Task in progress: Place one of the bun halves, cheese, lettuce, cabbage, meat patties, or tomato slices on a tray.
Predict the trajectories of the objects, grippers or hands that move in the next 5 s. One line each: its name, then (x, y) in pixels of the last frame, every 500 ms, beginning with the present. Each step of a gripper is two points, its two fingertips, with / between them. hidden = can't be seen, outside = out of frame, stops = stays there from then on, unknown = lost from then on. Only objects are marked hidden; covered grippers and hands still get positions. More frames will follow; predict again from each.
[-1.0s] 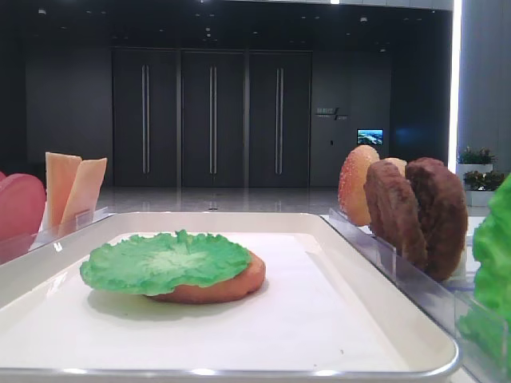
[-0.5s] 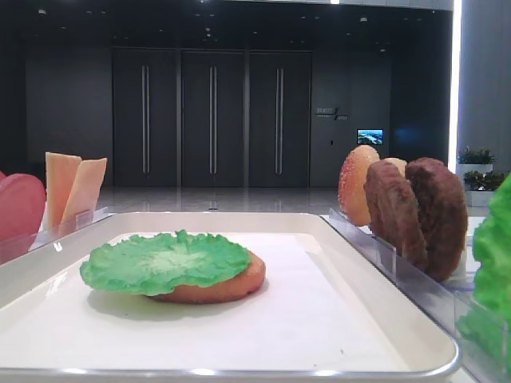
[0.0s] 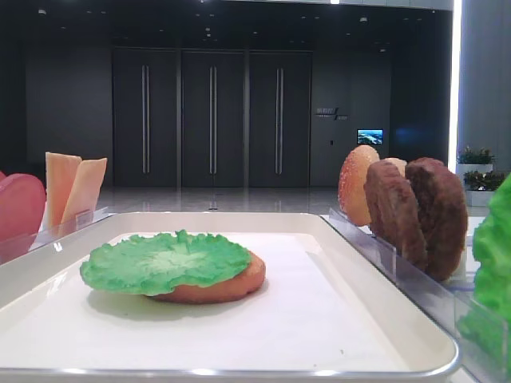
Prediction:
red tomato slice: (15, 217) (15, 217) (15, 217) (15, 217) (15, 217) (15, 217) (15, 217) (8, 216) (49, 142) (175, 163) (200, 193)
black robot gripper: outside outside outside outside outside (35, 105)/(0, 106) (50, 155)/(8, 156) (13, 214)/(0, 213) (57, 136)/(39, 139) (179, 152)/(163, 166) (204, 180)/(186, 197)

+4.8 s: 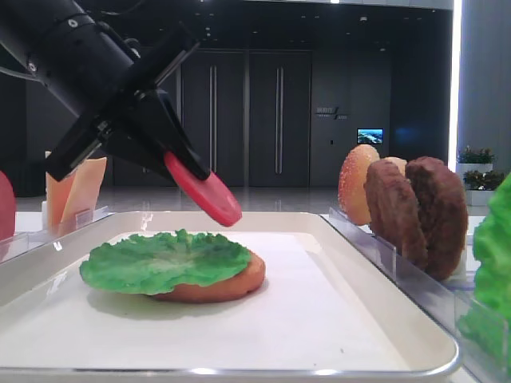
red tomato slice: (203, 188) (197, 200) (190, 211) (184, 223) (176, 234) (167, 246) (162, 253) stops
black robot gripper: (204, 176)/(189, 191) (203, 186)/(181, 206) (202, 195)/(172, 222) (201, 205)/(164, 238) (132, 169)/(102, 192) (59, 132)/(38, 143) (16, 110)/(0, 113) outside outside outside outside

